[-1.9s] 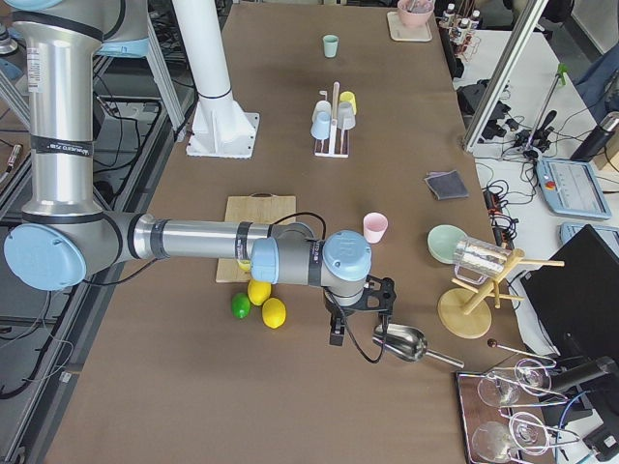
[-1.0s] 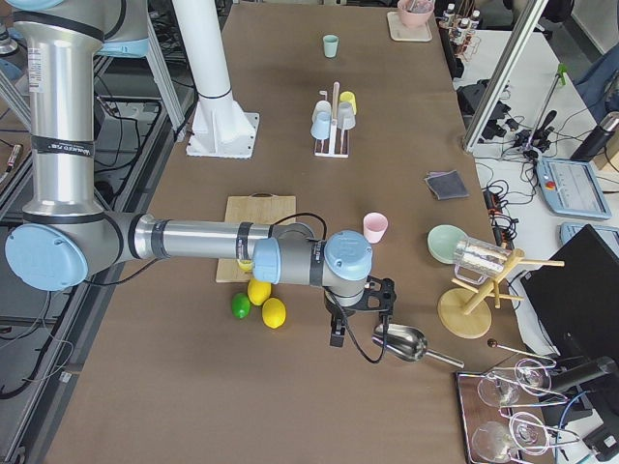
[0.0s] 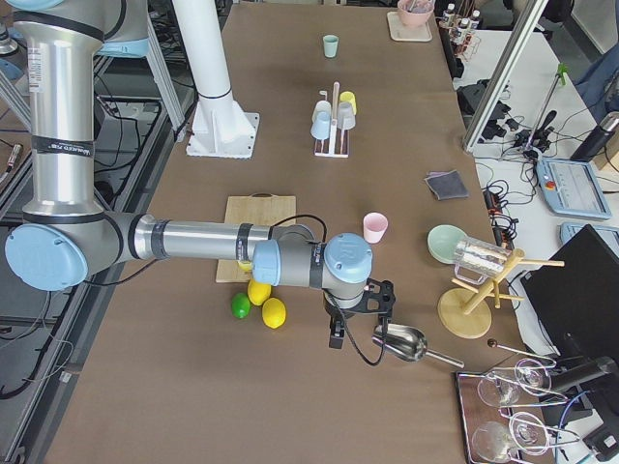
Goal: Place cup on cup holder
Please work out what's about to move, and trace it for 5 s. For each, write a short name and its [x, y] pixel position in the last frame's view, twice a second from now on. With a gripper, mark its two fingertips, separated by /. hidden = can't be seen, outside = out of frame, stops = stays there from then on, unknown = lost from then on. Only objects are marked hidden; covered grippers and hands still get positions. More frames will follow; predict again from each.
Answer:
robot's left gripper: outside/[337, 5] outside/[337, 5] outside/[337, 5] outside/[337, 5] outside/[345, 7] [357, 3]/[356, 14] [356, 10]/[354, 20] [350, 21]/[348, 32] [346, 33]/[344, 43] [346, 40]/[345, 49] [342, 44]/[341, 53]
robot's right gripper: [341, 304]/[337, 339] [342, 303]/[337, 339] [349, 287]/[348, 322] [358, 266]/[360, 299] [367, 235]/[375, 265] [369, 215]/[381, 242] [378, 204]/[395, 225] [385, 194]/[405, 213] [391, 190]/[413, 206] [381, 197]/[405, 209] [369, 206]/[393, 216]

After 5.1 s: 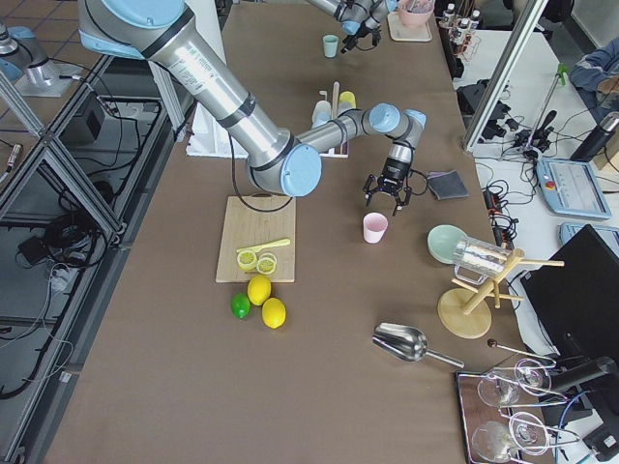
pink cup: [375, 227] [375, 227] [375, 227] [375, 228] [375, 228] [376, 229] [376, 230] [376, 231] [379, 226] [382, 219] [381, 211]
mint green cup: [331, 45] [331, 45] [331, 45] [330, 45] [330, 45] [336, 36] [342, 25] [349, 13] [367, 13] [385, 16] [394, 25]
robot's left gripper: [342, 45]/[340, 54] [338, 47]/[336, 56] [333, 50]/[331, 58] [330, 49]/[327, 58] [329, 49]/[326, 58] [327, 50]/[324, 56] [330, 41]/[327, 47] [348, 20]/[343, 25] [368, 13]/[361, 19] [389, 18]/[381, 25] [402, 26]/[394, 34]
robot's right gripper: [368, 207]/[392, 216] [365, 214]/[390, 221] [365, 222]/[391, 227] [363, 230]/[388, 235] [361, 234]/[386, 239] [361, 237]/[386, 242] [361, 239]/[386, 245] [361, 240]/[386, 246] [366, 239]/[385, 243] [369, 231]/[389, 234] [369, 219]/[390, 224]

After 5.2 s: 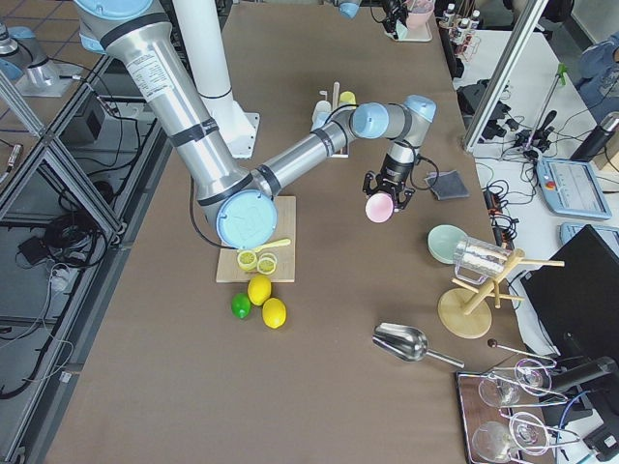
pink cup: [380, 207] [384, 205] [387, 204] hidden hidden [399, 150] [388, 123] hidden hidden hidden hidden
mint green cup: [398, 29] [386, 37] [374, 45] [358, 54] [339, 64] [325, 72] [320, 77] [321, 79] [325, 80] stops
robot's left gripper: [404, 34]/[395, 41] [393, 48]/[384, 52] [383, 55]/[371, 57] [372, 52]/[359, 53] [350, 61]/[337, 64] [336, 70]/[323, 74] [331, 76]/[318, 79] [331, 80]/[319, 84] [335, 79]/[322, 83] [341, 77]/[329, 82] [340, 80]/[328, 85]
robot's right gripper: [369, 207]/[389, 216] [366, 191]/[383, 203] [374, 183]/[393, 191] [381, 196]/[403, 198] [388, 174]/[411, 177] [391, 144]/[414, 148] [385, 103]/[405, 110] [365, 78]/[384, 85] [351, 71]/[370, 77] [346, 76]/[365, 81] [350, 83]/[368, 87]

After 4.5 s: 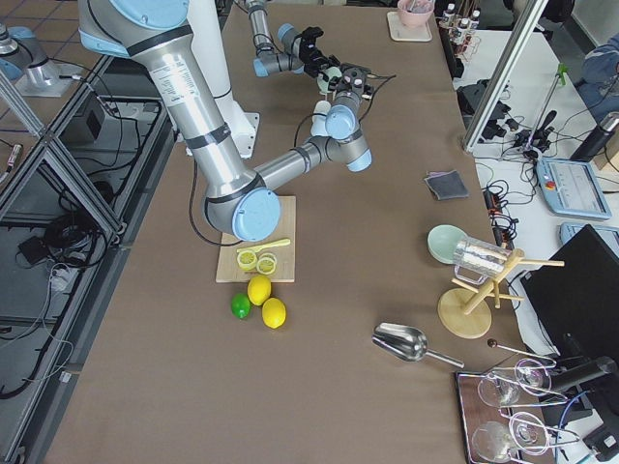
mint green cup: [329, 80] [328, 83] [327, 88] [323, 96] stops
robot's left gripper: [341, 77]/[329, 82] [340, 80]/[328, 85] [339, 84]/[327, 89] [338, 86]/[324, 92] [337, 80]/[320, 86] [341, 63]/[323, 70] [343, 66]/[325, 74] [342, 77]/[326, 84] [348, 67]/[335, 74] [346, 39]/[339, 47] [339, 10]/[334, 19]
robot's right gripper: [346, 76]/[365, 81] [351, 83]/[369, 88] [357, 89]/[374, 93] [355, 91]/[371, 95] [351, 95]/[367, 99] [348, 99]/[364, 103] [346, 102]/[363, 105] [346, 103]/[362, 106] [346, 101]/[365, 105] [346, 101]/[368, 105] [361, 95]/[385, 101]

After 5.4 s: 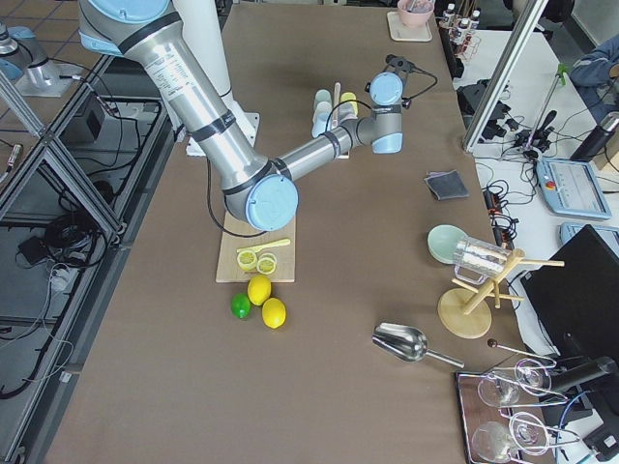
robot's right gripper: [376, 93]/[400, 103] [391, 110]/[411, 129] [404, 146]/[415, 169] [384, 190]/[389, 215] [356, 250]/[359, 279] [335, 302]/[335, 336] [332, 315]/[331, 350] stops

